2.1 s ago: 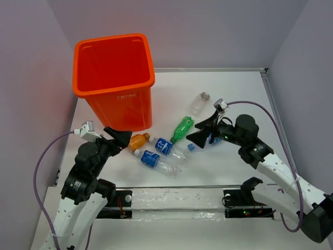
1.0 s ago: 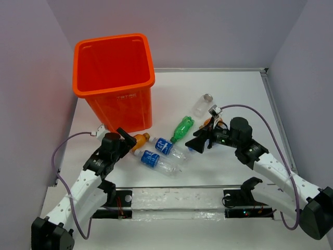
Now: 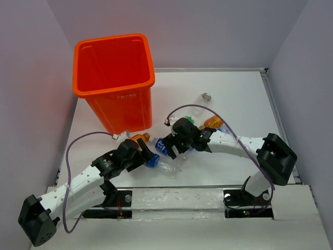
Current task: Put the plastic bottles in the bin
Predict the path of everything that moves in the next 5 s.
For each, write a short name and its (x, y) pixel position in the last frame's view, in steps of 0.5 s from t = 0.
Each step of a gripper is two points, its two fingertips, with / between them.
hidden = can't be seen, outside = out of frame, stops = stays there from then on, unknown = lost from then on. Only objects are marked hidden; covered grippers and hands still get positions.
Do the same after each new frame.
blue-label bottle with white cap: (157, 162) (154, 163) (149, 166) (152, 143) (140, 82) hidden hidden hidden hidden hidden hidden
blue-label bottle with white cap: (170, 149) (168, 150) (167, 152) (170, 144) (177, 141) (175, 135) (154, 91) (129, 44) hidden hidden hidden
small orange bottle: (138, 142) (137, 140) (136, 139) (137, 140) (141, 146) (148, 150) (155, 151) (157, 152) (154, 151) (152, 150) (151, 149)
robot's left gripper: (140, 162)/(153, 155) (141, 162)/(155, 154) (143, 163)/(154, 157) (148, 143)/(158, 139) (128, 72)/(143, 68) (90, 48)/(111, 38) (98, 69)/(119, 63) (129, 135)/(144, 132) (146, 147)/(161, 146) (141, 148)/(158, 148) (144, 151)/(157, 151)
robot's right gripper: (168, 153)/(181, 143) (169, 157)/(180, 148) (170, 158)/(178, 151) (172, 152)/(180, 144) (180, 151)/(188, 144) (179, 150)/(186, 142) (169, 122)/(177, 113) (129, 55)/(141, 48) (127, 71)/(144, 57) (188, 115)/(205, 108) (210, 125)/(227, 129)

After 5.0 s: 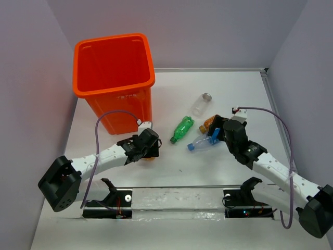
small orange bottle: (151, 149) (153, 125) (154, 76) (119, 44) hidden hidden hidden hidden hidden hidden hidden
clear bottle with blue cap: (206, 141) (206, 142) (206, 144) (212, 146) (215, 143) (203, 107) (143, 43) (127, 69) hidden hidden hidden
small orange bottle: (210, 124) (210, 123) (209, 120) (205, 118) stops
robot's left gripper: (144, 151)/(157, 151) (155, 137)/(168, 138) (148, 83)/(163, 84) (116, 55)/(133, 50) (107, 65)/(129, 60) (138, 121)/(155, 124) (152, 146)/(167, 149) (162, 149)/(177, 153) (172, 139)/(188, 143) (176, 128)/(192, 134) (172, 125)/(187, 129)
robot's right gripper: (210, 125)/(227, 129) (211, 130)/(227, 136) (208, 133)/(223, 139) (208, 139)/(220, 144) (211, 138)/(220, 142) (197, 104)/(205, 105) (139, 41)/(147, 36) (122, 50)/(136, 42) (195, 72)/(212, 69) (212, 107)/(226, 114) (204, 112)/(215, 119)

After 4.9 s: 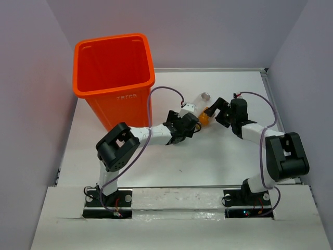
green bottle: hidden (183, 130) (181, 134) (162, 85) (116, 51) hidden hidden hidden hidden hidden hidden
small orange bottle: (205, 118) (205, 119) (211, 119) (223, 109) (215, 101) (178, 65) (120, 57) hidden hidden hidden hidden
clear bottle with silver cap: (199, 104) (199, 104) (200, 104) (202, 105) (202, 105) (200, 105) (200, 105) (201, 105) (202, 106) (206, 101) (207, 91)
robot's left gripper: (172, 124)/(187, 128) (174, 126)/(186, 131) (175, 130)/(187, 134) (157, 77)/(174, 79) (104, 52)/(123, 44) (102, 87)/(121, 88) (128, 128)/(142, 136) (131, 129)/(144, 138) stops
robot's right gripper: (205, 111)/(216, 118) (203, 113)/(212, 120) (210, 115)/(217, 120) (223, 107)/(230, 110) (218, 102)/(225, 104) (178, 61)/(186, 57) (121, 56)/(138, 48) (204, 77)/(220, 82) (199, 96)/(214, 101) (199, 101)/(211, 106) (173, 51)/(189, 50)

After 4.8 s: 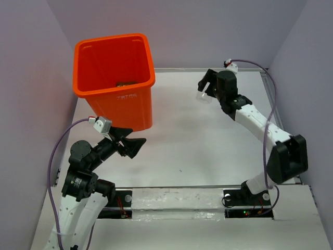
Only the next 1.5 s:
robot's right gripper: (199, 83)/(212, 88) (129, 17)/(150, 9) (123, 62)/(141, 50) (194, 89)/(214, 81)

